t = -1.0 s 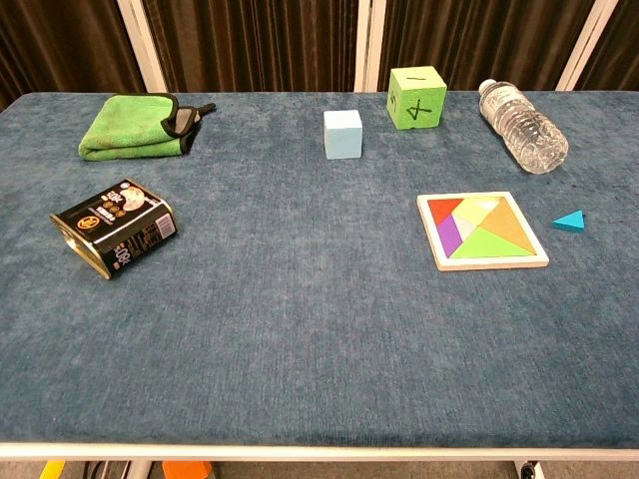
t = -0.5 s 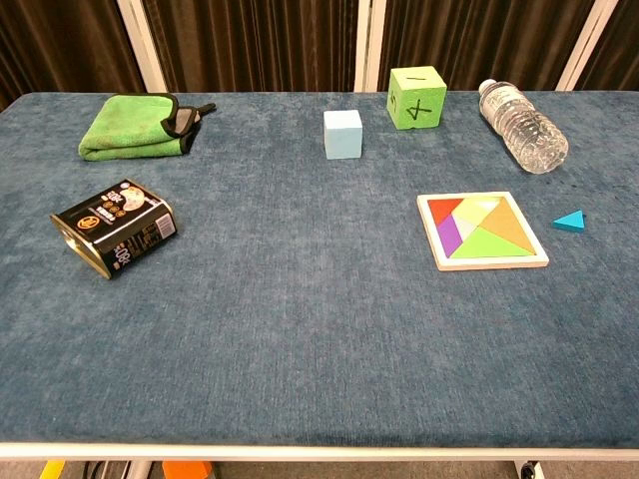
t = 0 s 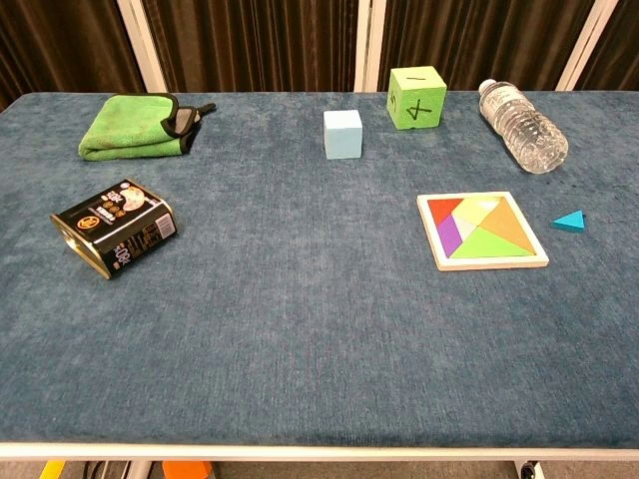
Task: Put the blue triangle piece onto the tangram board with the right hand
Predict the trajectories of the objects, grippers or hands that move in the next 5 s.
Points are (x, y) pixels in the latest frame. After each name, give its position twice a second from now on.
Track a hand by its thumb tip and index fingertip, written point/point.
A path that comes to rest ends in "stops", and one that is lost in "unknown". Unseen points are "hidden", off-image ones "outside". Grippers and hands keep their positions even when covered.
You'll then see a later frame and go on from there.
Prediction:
blue triangle piece: (571, 222) (571, 222) (571, 222) (571, 222) (571, 222) (571, 222) (571, 222) (571, 222) (570, 222) (574, 219) (555, 195)
right robot hand: outside (637, 205)/(633, 110) (637, 234)/(595, 143) (611, 243)/(567, 159) (608, 232)/(576, 187) (596, 235)/(568, 195) (582, 238)/(560, 205) (579, 236)/(559, 207) (578, 235)/(560, 212) (581, 233)/(566, 212) (561, 210)/(546, 187)

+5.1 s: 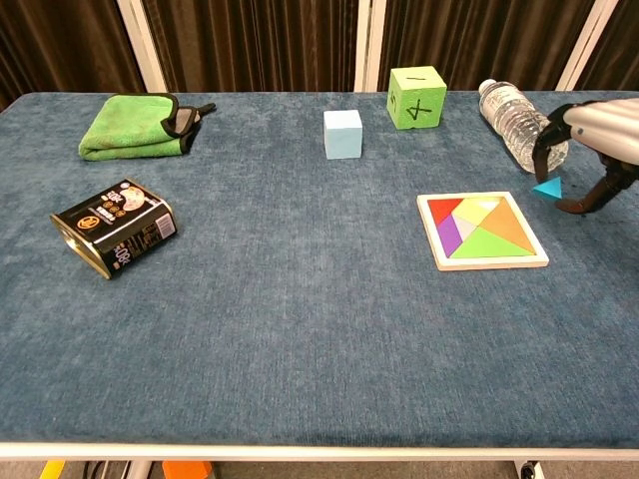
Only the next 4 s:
blue triangle piece: (550, 189) (515, 177) (500, 193) (501, 192) (496, 196) (489, 197) (486, 196) (486, 202) (486, 202)
right robot hand: (556, 205)/(541, 181) (520, 191)/(509, 170) (503, 206)/(497, 185) (502, 205)/(498, 184) (499, 210)/(494, 189) (491, 210)/(487, 189) (488, 206)/(484, 186) (484, 189)/(478, 170) (475, 149)/(463, 122)

